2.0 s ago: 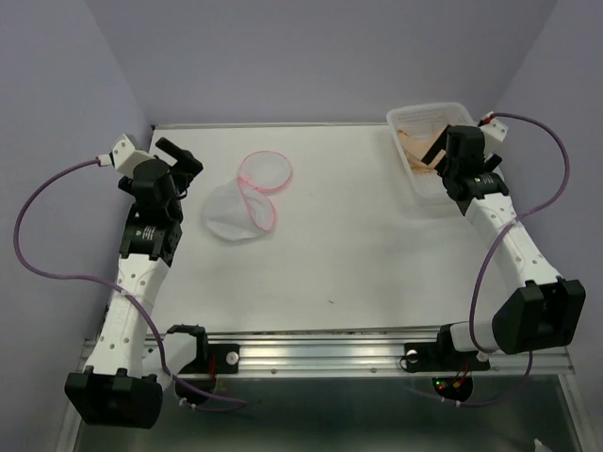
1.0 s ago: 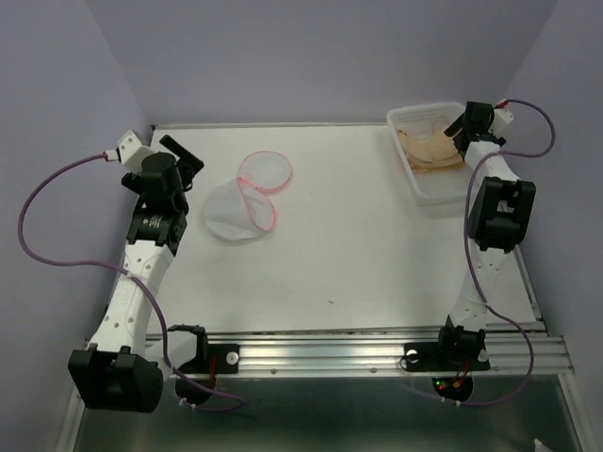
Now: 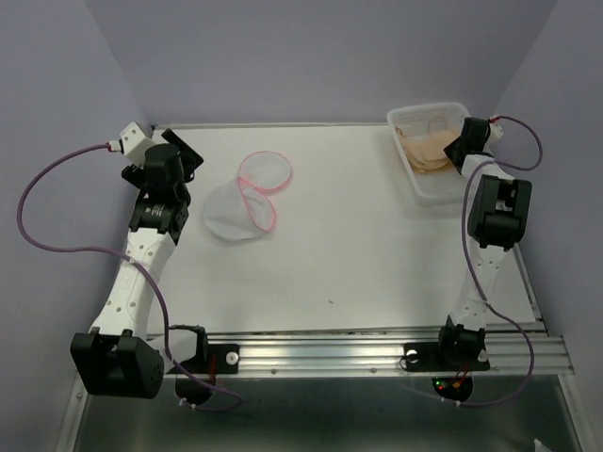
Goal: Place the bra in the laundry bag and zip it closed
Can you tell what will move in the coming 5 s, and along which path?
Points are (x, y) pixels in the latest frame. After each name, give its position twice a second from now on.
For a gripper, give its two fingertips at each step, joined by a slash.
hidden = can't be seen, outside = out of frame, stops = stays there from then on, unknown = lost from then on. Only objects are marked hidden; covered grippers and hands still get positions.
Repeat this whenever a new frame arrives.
beige bra: (429, 151) (374, 155) (312, 159) (320, 198) (340, 200) stops
robot's left gripper: (159, 172)/(185, 149) (168, 175)/(194, 153) (167, 179)/(192, 156) (178, 181)/(203, 161) (200, 186)/(226, 171) (210, 186)/(236, 173) (240, 187)/(267, 180) (282, 206)/(307, 203) (298, 211)/(323, 208) (307, 216)/(315, 215) (313, 215)/(313, 215)
robot's right gripper: (454, 151)/(454, 151) (431, 92)/(431, 92) (328, 127)/(328, 127) (335, 170)/(335, 170) (373, 176)/(373, 177) (366, 172)/(386, 181) (376, 173)/(399, 184) (375, 179)/(398, 188) (374, 185)/(390, 191) (378, 189)/(379, 189) (381, 176)/(381, 176)

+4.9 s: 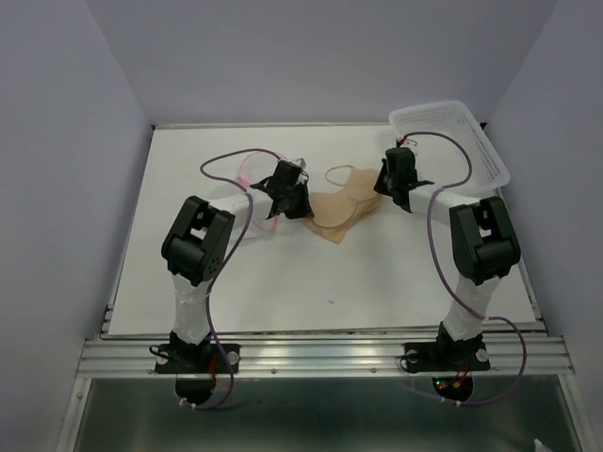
beige bra: (343, 202) (340, 207) (347, 207) (349, 214) (348, 219) (346, 224) stops
robot's left gripper: (313, 215)/(313, 215) (314, 215)/(314, 215) (318, 217)/(318, 217) (317, 217)/(317, 217) (320, 216)/(320, 216) (318, 218)/(318, 218) (317, 217)/(317, 217) (315, 229)/(315, 229) (325, 230)/(326, 230) (328, 241)/(328, 241) (328, 246)/(328, 246)
robot's right gripper: (380, 183)/(380, 183) (365, 175)/(366, 175) (376, 174)/(376, 174) (359, 198)/(359, 198) (344, 196)/(346, 195) (325, 221)/(344, 212) (324, 207)/(347, 200) (325, 198)/(347, 195) (329, 214)/(344, 211) (340, 215)/(340, 215) (336, 206)/(336, 206)

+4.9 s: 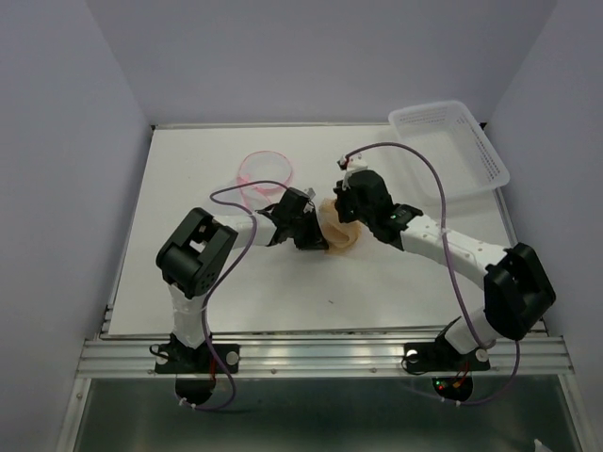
beige bra: (342, 224) (349, 230) (353, 228) stops
robot's left gripper: (328, 246)/(328, 246) (327, 245)/(327, 245) (318, 229)/(318, 229) (339, 212)/(339, 212) (344, 217)/(344, 217) (335, 229)/(344, 230) (337, 234)/(343, 235) (329, 257)/(331, 258) (321, 222)/(339, 224) (237, 187)/(265, 173) (231, 214)/(248, 206)
robot's right gripper: (336, 204)/(336, 204) (337, 227)/(337, 227) (325, 214)/(354, 205) (354, 203)/(386, 205) (353, 213)/(379, 216) (352, 214)/(378, 218) (352, 214)/(378, 218) (352, 214)/(379, 218) (357, 193)/(387, 199) (356, 193)/(387, 196) (360, 202)/(390, 206)

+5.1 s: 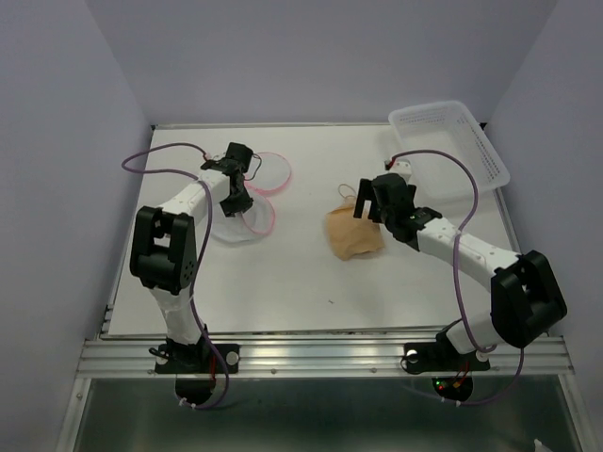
white mesh laundry bag with pink trim: (248, 200) (268, 200) (287, 204) (293, 207) (296, 205) (305, 200) (309, 197) (306, 200) stops
robot's left gripper: (235, 214)/(242, 211) (260, 194)/(260, 194) (288, 188)/(288, 188) (292, 187)/(292, 187) (295, 192)/(295, 192) (278, 190)/(278, 190) (274, 185)/(274, 185) (279, 188)/(279, 188) stops
robot's right gripper: (361, 204)/(392, 208) (367, 206)/(398, 211) (348, 205)/(377, 207) (312, 216)/(332, 217) (309, 212)/(312, 212) (342, 182)/(342, 183) (341, 187)/(344, 188) (322, 196)/(351, 195) (368, 203)/(394, 209) (359, 224)/(381, 228) (356, 232)/(366, 234)

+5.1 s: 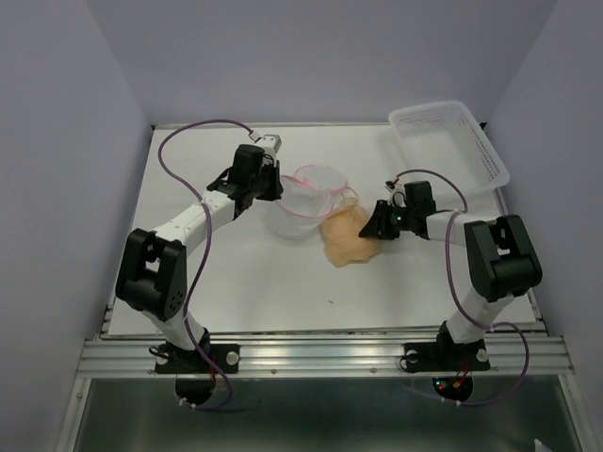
beige bra: (350, 234) (358, 218) (352, 179) (312, 188) (309, 203) (303, 218) (297, 216) stops
robot's left gripper: (282, 189)/(282, 189) (282, 189)/(282, 189) (284, 190)/(284, 190) (286, 191)/(286, 191) (284, 191)/(284, 191) (287, 192)/(287, 192) (292, 192)/(292, 192) (294, 196)/(294, 196) (284, 191)/(284, 191) (286, 194)/(286, 194) (284, 201)/(284, 201)
robot's right gripper: (359, 234)/(362, 235) (366, 217)/(366, 217) (361, 174)/(361, 174) (319, 186)/(319, 186) (312, 208)/(312, 208) (304, 221)/(304, 221) (295, 211)/(295, 211) (290, 209)/(298, 206) (298, 201)/(319, 194) (330, 211)/(354, 217) (325, 214)/(340, 222)

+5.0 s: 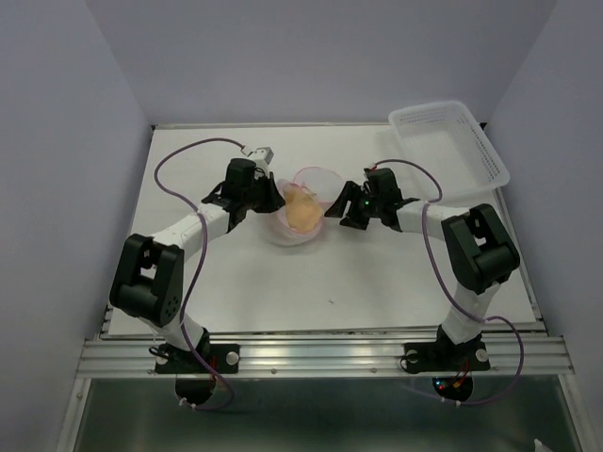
beige bra: (299, 213) (298, 214) (298, 214) (307, 205) (320, 190) (317, 211) stops
white mesh laundry bag with pink trim: (302, 207) (301, 208) (300, 208) (309, 204) (321, 189) (315, 206) (318, 204) stops
robot's left gripper: (284, 202)/(284, 202) (285, 202)/(285, 202) (286, 202)/(286, 202) (284, 201)/(284, 201) (285, 186)/(285, 186) (309, 194)/(309, 194) (308, 189)/(308, 189) (308, 192)/(308, 192) (309, 194)/(309, 194) stops
robot's right gripper: (325, 214)/(339, 222) (317, 211)/(326, 217) (316, 216)/(319, 218) (329, 199)/(329, 199) (360, 171)/(360, 171) (339, 203)/(339, 203) (343, 196)/(351, 195) (356, 190)/(382, 200) (358, 190)/(376, 210) (354, 179)/(364, 201) (358, 187)/(359, 187)

